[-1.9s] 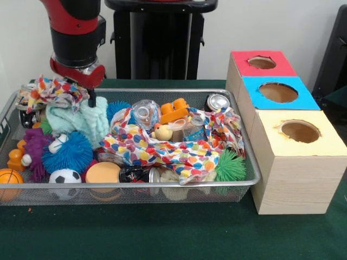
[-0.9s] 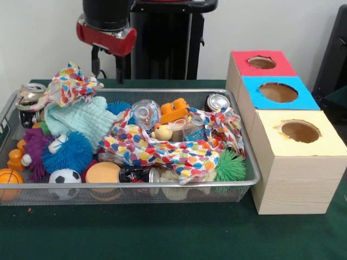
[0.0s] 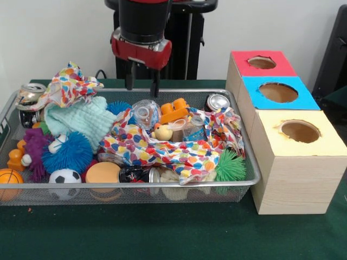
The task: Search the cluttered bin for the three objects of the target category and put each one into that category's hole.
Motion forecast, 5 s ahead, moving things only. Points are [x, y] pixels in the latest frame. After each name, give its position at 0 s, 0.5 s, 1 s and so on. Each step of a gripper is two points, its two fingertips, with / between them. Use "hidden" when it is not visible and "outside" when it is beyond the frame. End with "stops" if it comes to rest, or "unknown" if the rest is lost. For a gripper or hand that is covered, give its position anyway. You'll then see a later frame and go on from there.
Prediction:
crushed clear plastic bottle: [146, 114] [146, 114] [144, 115] [147, 115] [151, 116] [154, 117] [158, 121] [160, 123] [159, 129] [160, 133] [165, 136]
yellow toy duck: [162, 133] [162, 133] [163, 133] [164, 135] [164, 137] [164, 139] [164, 141] hidden hidden hidden hidden
gripper: [148, 96]/[129, 90] [146, 122]/[128, 117] [146, 129]/[129, 124] [150, 129]/[134, 124] [154, 130]/[139, 124] [157, 132]/[143, 127] [159, 137]/[145, 131] [162, 139]/[147, 134] [161, 148]/[147, 143] [160, 154]/[146, 150] [155, 160]/[149, 158]

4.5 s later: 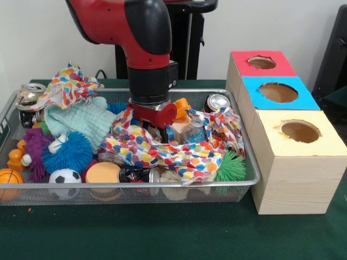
crushed clear plastic bottle: [160, 133] [165, 136] [167, 136] [170, 136] [177, 133] [184, 131] [185, 131] [185, 131] [184, 131] [179, 130] [172, 130]
long orange toy block: [170, 112] [170, 112] [170, 112] [171, 112] [169, 113] [166, 114] stops
clear bottle with blue label: [195, 133] [196, 134] [196, 134] [195, 135] [198, 135] [203, 132] [204, 132] [207, 130] [206, 130] [202, 132] [198, 134]
gripper: [160, 154]/[147, 149] [158, 161]/[147, 157] [153, 160]/[153, 160] [155, 161]/[155, 161] [165, 155]/[165, 155] [176, 150]/[176, 150] [177, 149]/[177, 149] [194, 147]/[179, 144] [192, 145]/[177, 142] [185, 146]/[167, 142] [175, 150]/[157, 146]

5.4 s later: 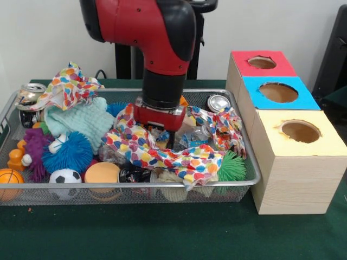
crushed clear plastic bottle: [163, 132] [163, 129] [166, 133] [167, 135] [167, 135] [168, 135] [168, 135] [168, 136] [168, 137] [168, 138] [167, 140]
long orange toy block: [165, 110] [165, 109] [165, 112] [168, 113] [169, 113] [169, 113] [169, 113] [169, 113] [170, 113] [170, 112] [174, 111]
gripper: [160, 156]/[143, 152] [140, 156]/[126, 152] [133, 147]/[133, 147] [140, 145]/[140, 145] [144, 143]/[144, 143] [138, 141]/[138, 141] [140, 139]/[140, 139] [155, 134]/[141, 129] [155, 134]/[142, 129] [156, 136]/[143, 132] [159, 136]/[147, 133]

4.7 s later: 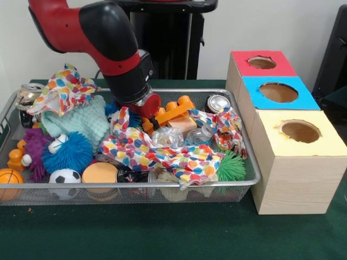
long orange toy block: [170, 112] [177, 110] [182, 110] [190, 111] [198, 112] [200, 111] [205, 107] [207, 102] stops
wooden block: [183, 126] [185, 128] [186, 129] [189, 131] [191, 134] [191, 133] stops
gripper: [156, 136]/[144, 132] [164, 137]/[152, 134] [170, 139]/[159, 136] [171, 141]/[167, 140] [174, 142]/[174, 142] [174, 133]/[174, 133] [181, 110]/[181, 110] [184, 94]/[178, 94] [183, 98]/[167, 98] [162, 114]/[144, 113] [139, 117]/[120, 115]

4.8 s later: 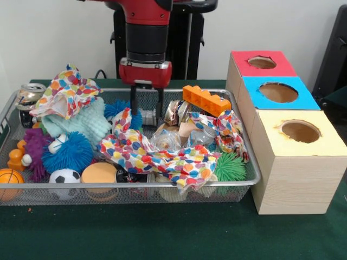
crushed clear plastic bottle: [165, 141] [165, 141] [165, 141] [165, 141] [165, 141] [165, 141] [168, 142] [178, 141] [178, 141] [179, 142] [188, 138]
clear bottle with blue label: [202, 139] [202, 139] [202, 139] [202, 139] [202, 139] [202, 139] [202, 139] [204, 140] [204, 140] [205, 141] [212, 143]
blue spiky ball: [124, 116] [124, 116] [124, 117] [128, 119] [128, 120] [127, 120] [128, 120] [129, 116] [129, 116] [130, 118] [136, 118]
gripper: [151, 117]/[132, 115] [133, 117]/[115, 115] [134, 124]/[117, 121] [144, 133]/[127, 130] [145, 137]/[128, 134] [144, 138]/[127, 135] [149, 145]/[133, 142] [160, 151]/[143, 148] [159, 153]/[143, 149] [161, 154]/[145, 151] [172, 155]/[158, 152]

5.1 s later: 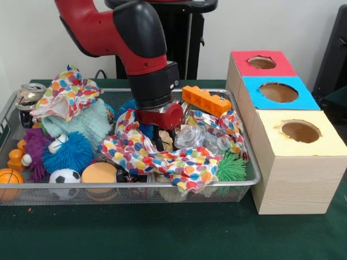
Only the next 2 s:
crushed clear plastic bottle: [190, 137] [199, 137] [203, 137] [197, 138] [188, 140]
clear bottle with blue label: [214, 143] [222, 146] [224, 147] [219, 145] [213, 144]
blue spiky ball: [137, 119] [147, 125] [153, 130] stops
gripper: [173, 156]/[160, 153] [185, 158]/[172, 155] [189, 158]/[181, 156] [186, 155]/[186, 155] [186, 132]/[185, 132]

